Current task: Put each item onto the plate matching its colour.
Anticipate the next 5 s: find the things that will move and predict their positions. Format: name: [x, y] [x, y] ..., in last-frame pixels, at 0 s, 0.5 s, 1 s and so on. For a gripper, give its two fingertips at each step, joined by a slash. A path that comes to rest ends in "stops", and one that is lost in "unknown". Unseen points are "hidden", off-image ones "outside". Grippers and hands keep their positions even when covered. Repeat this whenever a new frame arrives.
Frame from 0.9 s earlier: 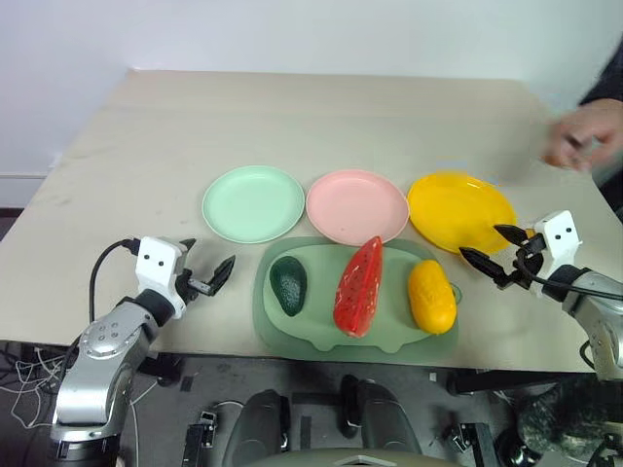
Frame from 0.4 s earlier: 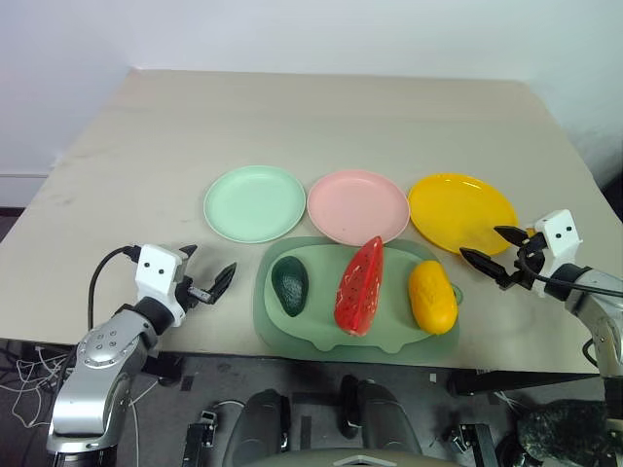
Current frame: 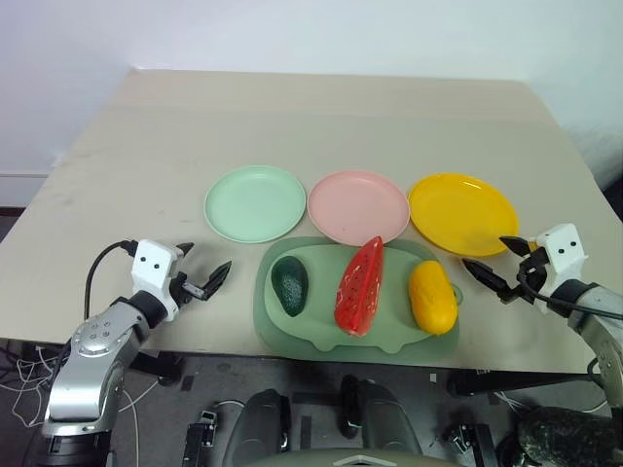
yellow mango: [432, 297] [432, 297] [430, 297] [446, 262] [462, 227] [472, 207] [473, 207] [473, 207] hidden hidden hidden
red watermelon slice: [358, 288] [358, 288] [358, 288] [358, 288] [358, 288] [358, 288] [356, 293] [388, 310] [388, 253] [372, 209] [368, 193]
left gripper: [194, 243]/[232, 261] [208, 234]/[243, 253] [208, 231]/[243, 249] [207, 229]/[243, 248] [205, 228]/[243, 246] [202, 228]/[241, 246] [209, 226]/[246, 245] [206, 233]/[243, 251] [207, 227]/[244, 246] [227, 227]/[262, 250] [252, 243]/[283, 268]
right gripper: [499, 237]/[461, 259] [478, 228]/[438, 247] [440, 270]/[403, 287] [450, 240]/[419, 256] [461, 210]/[434, 226] [476, 176]/[441, 194] [396, 233]/[362, 254] [380, 257]/[354, 277] [383, 201]/[356, 219] [364, 165]/[346, 178] [381, 156]/[357, 177]

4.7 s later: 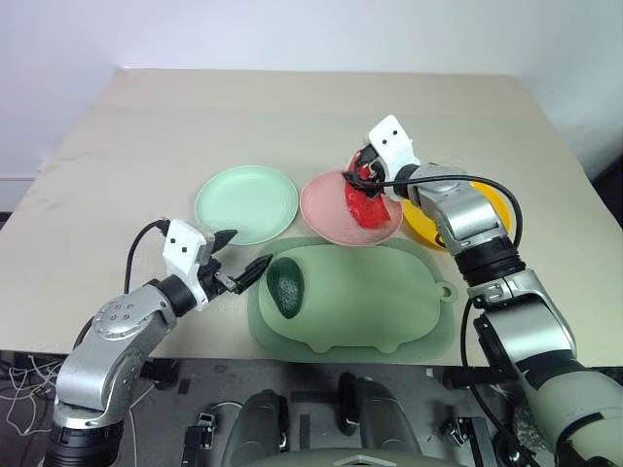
dark green avocado: [289, 285] [287, 287] [286, 281] [289, 247] [296, 253] [303, 251] [306, 249] [306, 249] [306, 250] [297, 241] [272, 213]
left gripper: [237, 231]/[273, 254] [261, 252]/[289, 277] [280, 268]/[300, 291] [278, 263]/[284, 270] [252, 251]/[271, 265] [232, 233]/[261, 256] [237, 214]/[256, 250] [264, 214]/[262, 257] [297, 226]/[284, 267] [300, 221]/[289, 258] [272, 198]/[273, 227]
right gripper: [358, 158]/[342, 173] [396, 154]/[368, 180] [425, 156]/[387, 190] [419, 176]/[383, 210] [412, 181]/[376, 213] [401, 185]/[366, 216] [394, 196]/[358, 223] [392, 226]/[360, 252] [387, 248]/[357, 277] [386, 242]/[355, 270] [387, 235]/[356, 263]

